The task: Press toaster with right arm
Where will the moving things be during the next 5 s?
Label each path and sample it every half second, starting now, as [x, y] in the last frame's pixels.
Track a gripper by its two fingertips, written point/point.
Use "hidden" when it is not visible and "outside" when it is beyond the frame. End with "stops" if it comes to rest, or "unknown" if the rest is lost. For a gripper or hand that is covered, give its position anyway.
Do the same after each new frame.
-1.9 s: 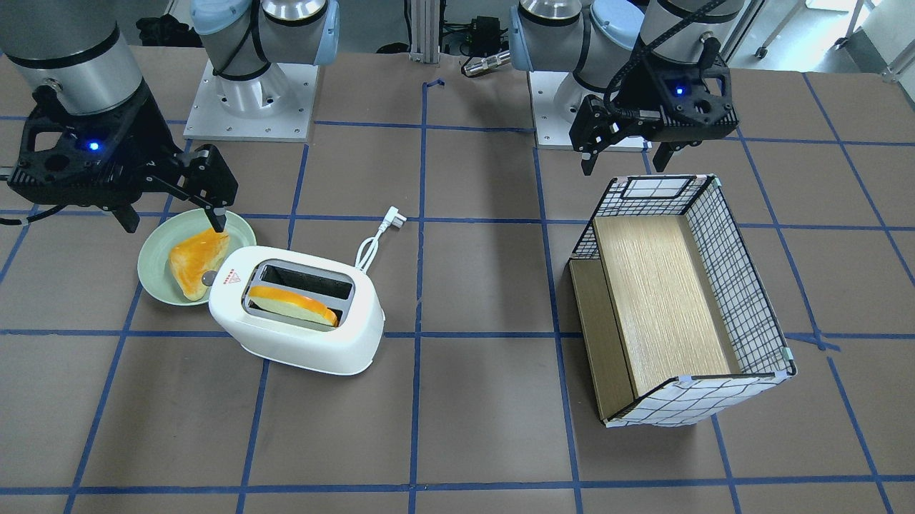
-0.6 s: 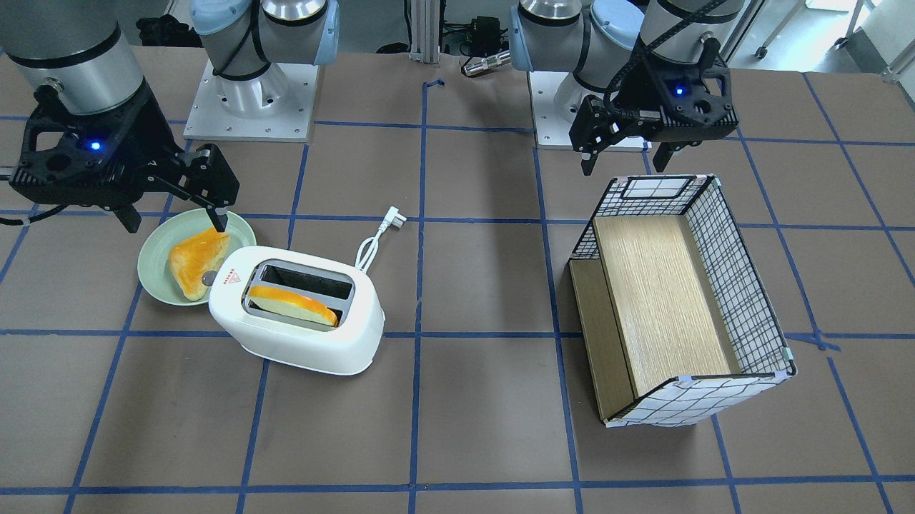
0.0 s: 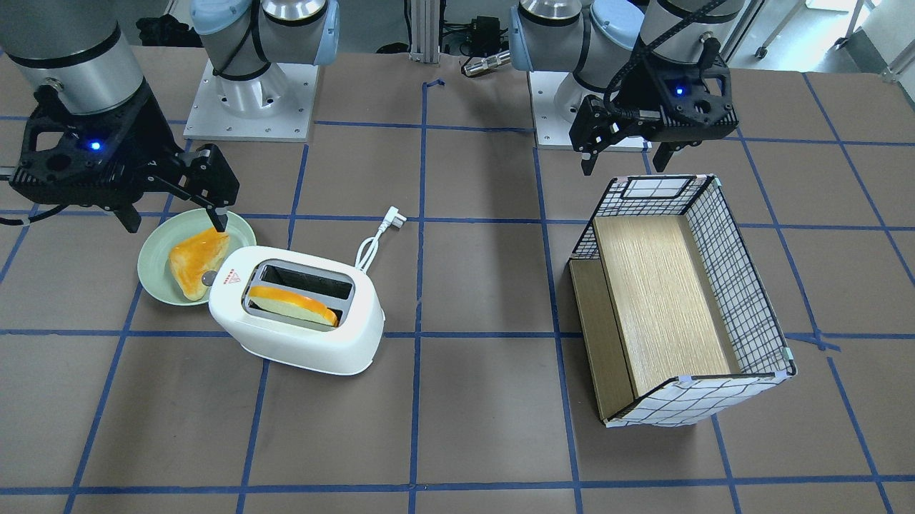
robot's right gripper: [219, 226]/[139, 227] [179, 233]/[97, 235] [105, 250]/[59, 256] [114, 267]/[108, 269] [147, 249]/[146, 250] [162, 242]/[161, 242] [177, 251]/[176, 251] [179, 274]/[179, 274] [192, 290]/[192, 290] [212, 287]/[212, 287] [213, 285]/[213, 285]

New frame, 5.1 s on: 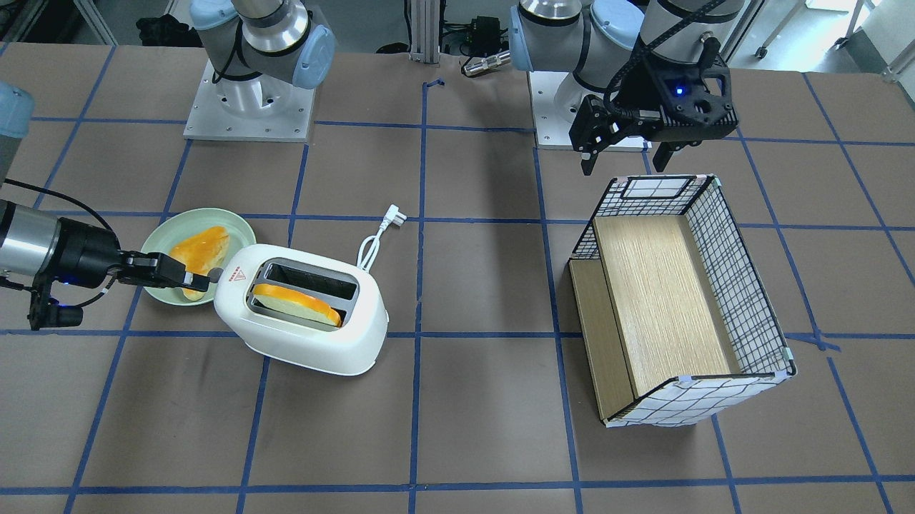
robot's right gripper: [209, 285]/[209, 285] [207, 280]/[207, 280] [212, 267]/[212, 267] [218, 268]/[218, 268] [220, 275]/[219, 275] [219, 281]/[219, 281] [224, 281]/[224, 281] [218, 281]/[218, 281] [163, 273]/[163, 273] [73, 247]/[66, 246] [78, 233]/[55, 228]

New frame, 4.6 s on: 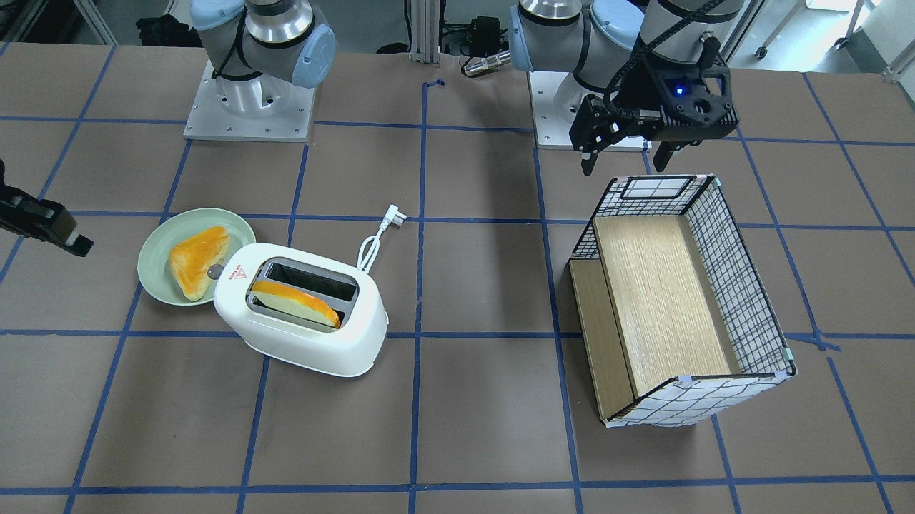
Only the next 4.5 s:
robot's right gripper: [59, 243]/[52, 242] [95, 234]/[65, 226] [179, 236]/[103, 218] [224, 233]/[142, 224] [230, 232]/[147, 227] [220, 231]/[136, 225] [233, 223]/[151, 217] [246, 220]/[168, 216] [235, 227]/[155, 220] [235, 215]/[158, 207]

